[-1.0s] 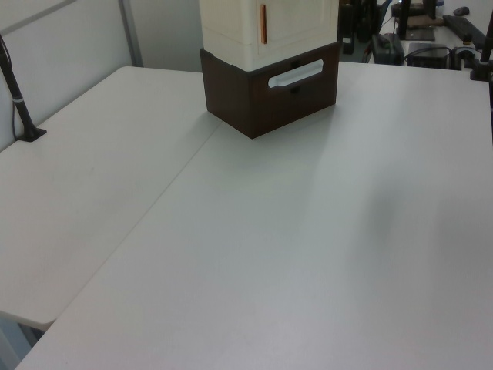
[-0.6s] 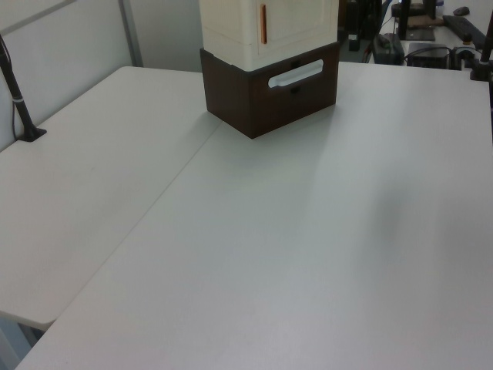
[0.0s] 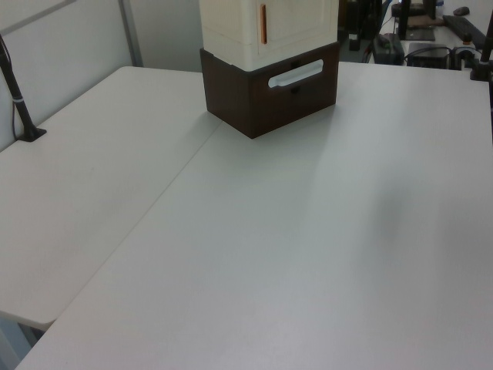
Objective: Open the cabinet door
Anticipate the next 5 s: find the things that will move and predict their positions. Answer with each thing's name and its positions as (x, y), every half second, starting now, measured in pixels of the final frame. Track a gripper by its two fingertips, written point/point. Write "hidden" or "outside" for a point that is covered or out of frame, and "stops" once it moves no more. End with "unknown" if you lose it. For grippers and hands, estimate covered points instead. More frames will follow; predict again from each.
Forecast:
cream cabinet door with orange handle: (294, 17) (294, 17) (294, 17) (294, 17) (294, 17) (294, 17) (294, 17) (294, 17) (295, 17) (299, 18) (304, 20)
gripper: (369, 42)/(354, 53) (358, 39)/(343, 49) (317, 16)/(295, 19) (288, 24)/(266, 29) (283, 18)/(261, 24) (282, 16)/(262, 23) (270, 22)/(261, 25) (265, 24)/(262, 25) (266, 23)/(263, 24) (275, 27)/(272, 28) (285, 31)/(282, 32)

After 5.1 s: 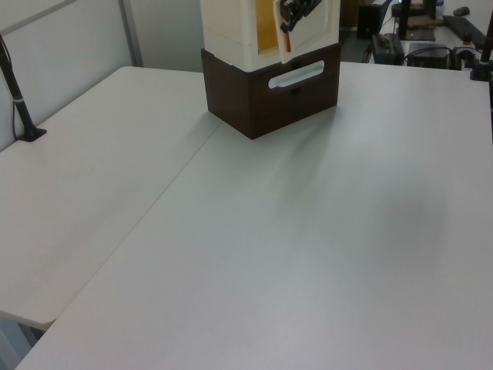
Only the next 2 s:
cream cabinet door with orange handle: (305, 20) (319, 23) (332, 25) (340, 25) (342, 25)
gripper: (287, 32)/(284, 33) (312, 39)/(301, 43) (342, 39)/(328, 49) (370, 24)/(359, 33) (377, 23)/(365, 32)

